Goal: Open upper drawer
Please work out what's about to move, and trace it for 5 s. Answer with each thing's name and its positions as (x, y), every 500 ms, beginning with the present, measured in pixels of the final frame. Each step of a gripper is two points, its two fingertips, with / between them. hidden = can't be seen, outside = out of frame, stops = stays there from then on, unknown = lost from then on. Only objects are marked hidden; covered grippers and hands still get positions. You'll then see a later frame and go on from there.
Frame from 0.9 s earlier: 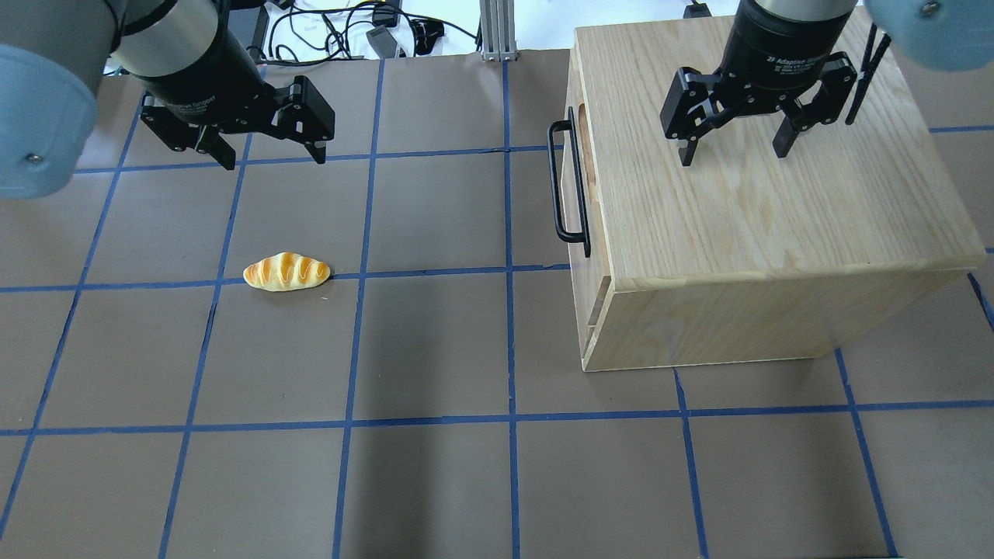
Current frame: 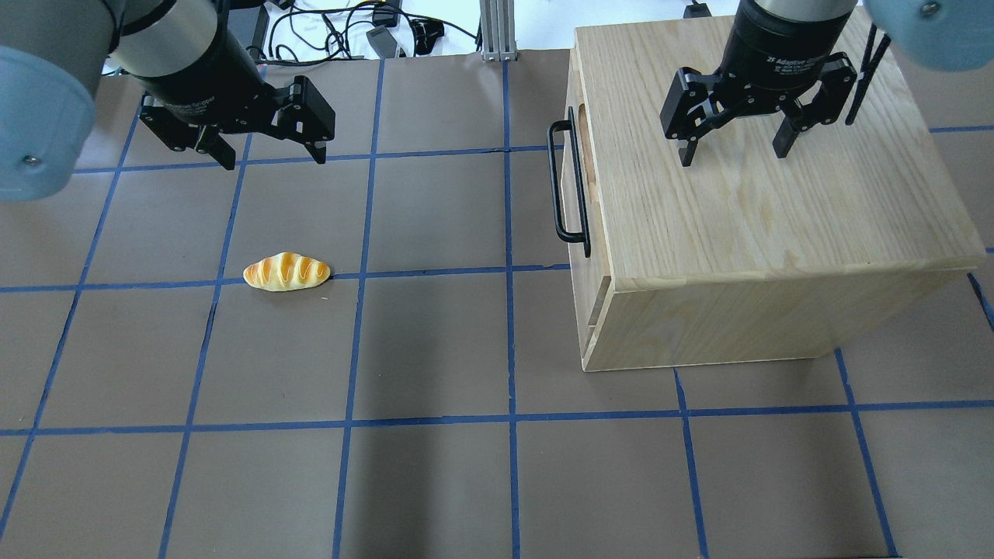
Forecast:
upper wooden drawer with black handle: (693, 188) (693, 188) (693, 188) (693, 188) (693, 188) (693, 188) (643, 191) (565, 195) (509, 197) (472, 200) (471, 200)
left gripper: (230, 166)/(320, 160) (267, 171)/(355, 163) (327, 172)/(412, 158) (443, 193)/(520, 169) (487, 203)/(560, 177) (499, 211)/(568, 186) (447, 207)/(515, 184) (366, 193)/(433, 171) (308, 197)/(376, 178) (255, 195)/(327, 179) (191, 186)/(280, 174)

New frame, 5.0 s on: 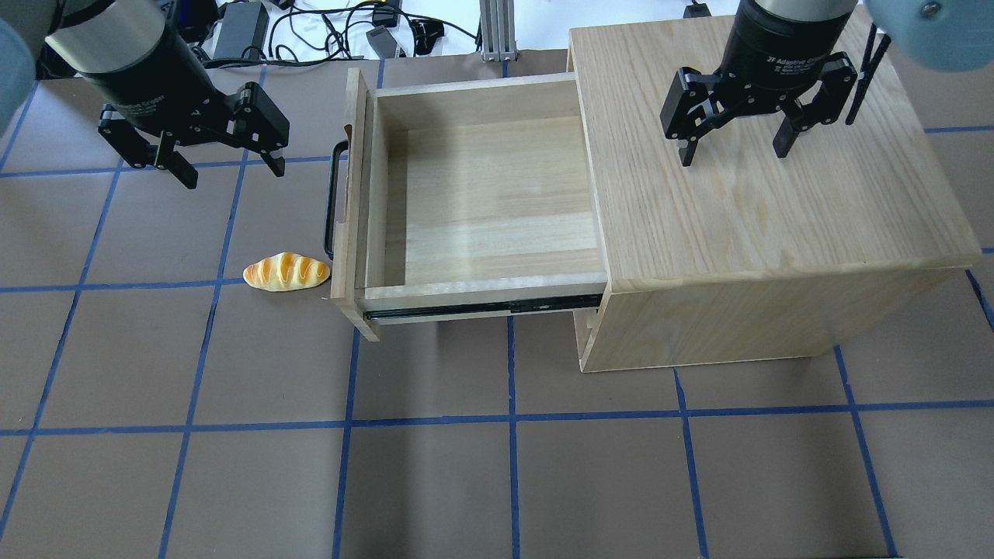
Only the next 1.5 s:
left gripper: (193, 186)/(281, 174) (162, 186)/(258, 175) (179, 176)/(273, 167) (193, 168)/(286, 160)

